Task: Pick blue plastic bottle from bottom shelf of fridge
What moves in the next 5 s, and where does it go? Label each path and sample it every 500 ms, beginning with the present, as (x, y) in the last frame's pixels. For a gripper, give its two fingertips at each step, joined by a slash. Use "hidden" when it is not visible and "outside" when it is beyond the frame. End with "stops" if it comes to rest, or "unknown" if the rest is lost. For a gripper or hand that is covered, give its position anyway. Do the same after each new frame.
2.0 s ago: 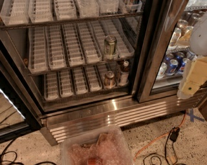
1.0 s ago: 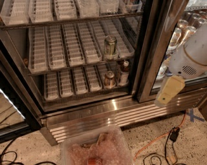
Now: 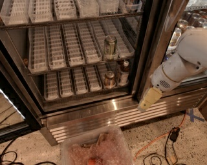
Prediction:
robot gripper with yellow fingers: (140, 110)/(151, 77) (133, 114)/(147, 83) (130, 113)/(146, 84) (127, 109)/(144, 81) (119, 103)/(141, 79) (115, 100)/(138, 79) (114, 98)/(137, 79) (109, 98)/(133, 80) (104, 98)/(128, 82) (103, 98)/(128, 83) (102, 99)/(127, 84)

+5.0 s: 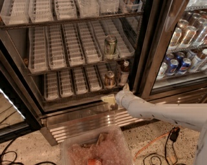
robot gripper with yellow fingers: (102, 99)/(127, 84) (102, 97)/(128, 83) (102, 95)/(128, 82) (103, 92)/(128, 81) (105, 88)/(126, 82) (108, 87)/(126, 81) (113, 86)/(128, 80) (113, 82)/(130, 78) (112, 81)/(128, 78) (112, 81)/(128, 78) (114, 79)/(130, 77)

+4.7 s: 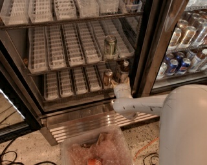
robot gripper with yellow fingers: (112, 81)/(128, 78) (115, 78)/(131, 76) (116, 77)/(131, 75) (115, 77)/(131, 75) (114, 77)/(130, 75) (114, 77)/(130, 75) (115, 77)/(130, 74) (116, 76)/(130, 73) (116, 77)/(129, 73) (115, 78)/(128, 73) (114, 78)/(127, 73)

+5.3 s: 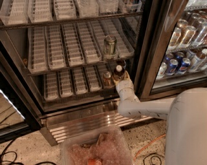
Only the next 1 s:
plastic tea bottle with white cap: (119, 76) (119, 77) (118, 81)
robot gripper with yellow fingers: (113, 77)/(126, 72) (113, 80)/(127, 74) (112, 86)/(126, 77)

